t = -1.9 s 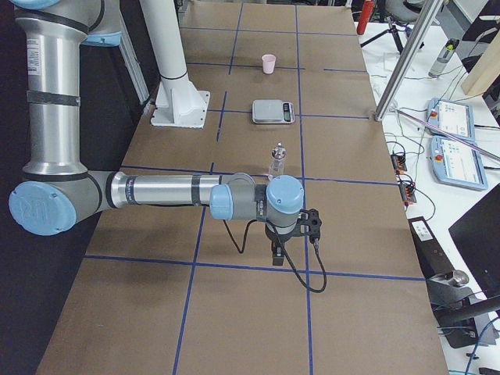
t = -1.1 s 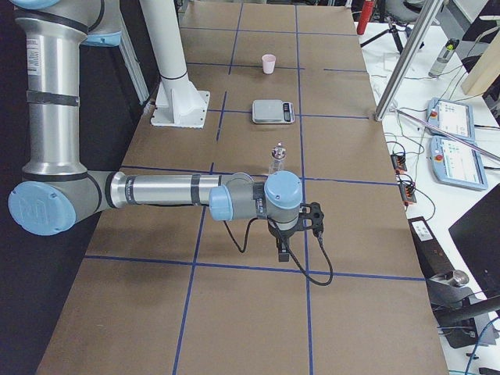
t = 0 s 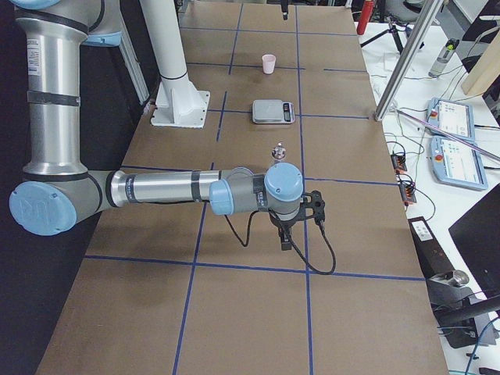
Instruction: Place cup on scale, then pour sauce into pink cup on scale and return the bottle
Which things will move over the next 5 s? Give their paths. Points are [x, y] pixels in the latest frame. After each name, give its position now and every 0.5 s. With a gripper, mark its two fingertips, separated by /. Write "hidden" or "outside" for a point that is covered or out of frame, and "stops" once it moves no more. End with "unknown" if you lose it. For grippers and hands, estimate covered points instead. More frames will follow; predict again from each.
pink cup: [269, 64] [269, 64] [269, 64] [269, 64] [269, 64] [269, 64] [269, 64] [272, 69] [275, 74] [278, 79] [276, 86]
robot's left gripper: [287, 17]/[286, 21] [279, 39]/[280, 46] [274, 46]/[276, 54] [270, 51]/[272, 59] [270, 54]/[271, 61] [270, 57]/[270, 61] [269, 60]/[270, 61] [267, 56]/[267, 56] [271, 54]/[271, 55] [278, 71]/[278, 71] [279, 86]/[279, 87]
robot's right gripper: [282, 216]/[285, 244] [281, 216]/[285, 243] [282, 215]/[285, 242] [283, 214]/[286, 241] [283, 213]/[287, 240] [284, 211]/[287, 239] [284, 211]/[287, 239] [284, 210]/[288, 237] stops

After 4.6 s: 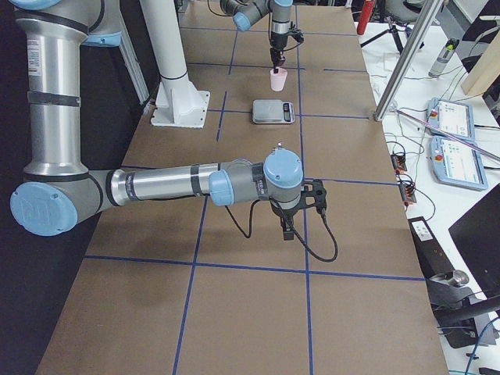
pink cup: [278, 80] [276, 87] [273, 94] [270, 101] hidden hidden hidden [270, 102] stops
robot's left gripper: [278, 73]/[278, 74] [278, 88]/[278, 88] [273, 94]/[274, 94] [271, 93]/[273, 96] [271, 80]/[277, 87] [272, 65]/[278, 71] [279, 38]/[282, 45] [292, 8]/[290, 18] outside stops
robot's right gripper: [285, 206]/[288, 233] [285, 207]/[288, 234] [286, 206]/[290, 233] [287, 205]/[291, 232] [289, 193]/[293, 219] [277, 139]/[280, 163] [268, 122]/[268, 140] [258, 131]/[257, 149] [259, 148]/[259, 165] [264, 157]/[265, 175] [268, 156]/[269, 173]

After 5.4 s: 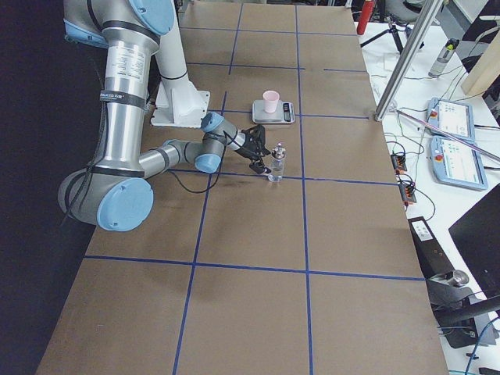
clear glass sauce bottle with metal spout: [277, 164] [277, 164] [277, 164] [277, 164] [278, 153] [279, 137] [279, 118] [278, 106] stops
robot's left gripper: outside outside outside outside outside outside outside outside outside stops
robot's right gripper: [270, 155]/[270, 172] [273, 158]/[274, 174] [276, 159]/[276, 175] [277, 161]/[278, 176] [280, 155]/[281, 166] [283, 132]/[285, 142] [284, 116]/[287, 121] [277, 110]/[282, 110] [278, 111]/[283, 108] [279, 113]/[284, 107] [280, 108]/[285, 100]

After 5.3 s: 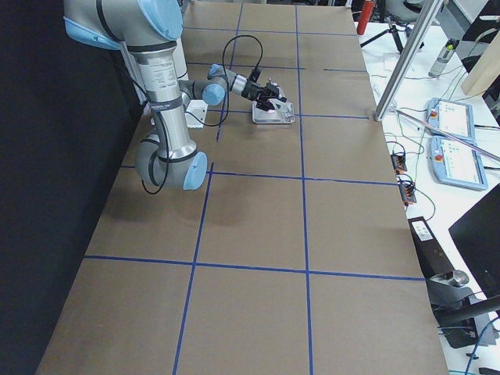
clear glass sauce bottle with metal spout: [280, 104] [284, 104] [287, 104] [288, 101] [289, 98] [290, 96] [290, 95] [290, 95] [288, 94] [287, 94] [292, 93]
robot's right gripper: [281, 110]/[286, 102] [286, 113]/[291, 103] [290, 111]/[294, 99] [292, 108]/[295, 94] [292, 107]/[295, 92] [294, 103]/[296, 88] [294, 101]/[296, 86] [293, 103]/[295, 88] [291, 105]/[294, 93] [288, 103]/[293, 94] [285, 90]/[290, 86]

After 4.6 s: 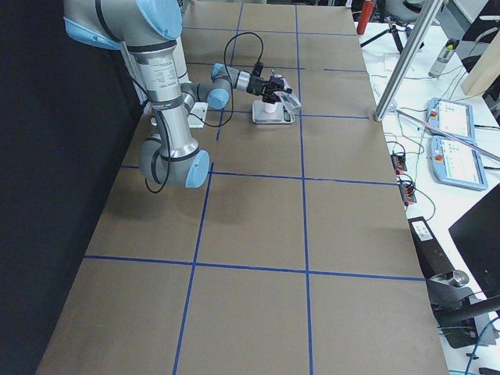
clear glass sauce bottle with metal spout: [287, 94] [293, 93] [299, 92] [300, 102] [297, 123] [293, 141] [288, 149] [286, 154] [284, 158] [283, 161] [283, 163]
robot's right gripper: [288, 101]/[292, 93] [285, 89]/[290, 86] [295, 91]/[298, 95] [307, 102]/[309, 109] [303, 127]/[302, 137] [295, 142]/[294, 153] [289, 149]/[288, 159] [289, 153]/[287, 164] [287, 159]/[285, 169] stops

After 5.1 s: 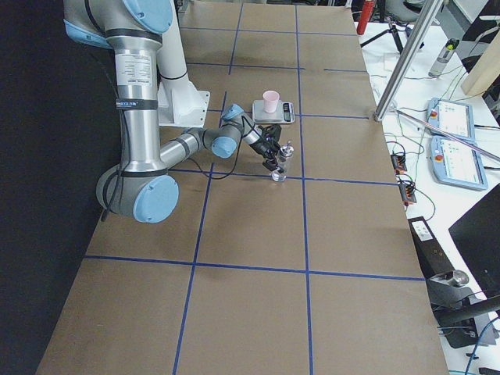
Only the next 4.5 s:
robot's right gripper: [285, 162]/[283, 172] [285, 163]/[283, 173] [282, 159]/[279, 174] [271, 161]/[267, 176] [261, 152]/[256, 167] [249, 136]/[245, 152] [252, 112]/[247, 127] [270, 97]/[268, 114] [295, 119]/[298, 140] [296, 167]/[304, 191]

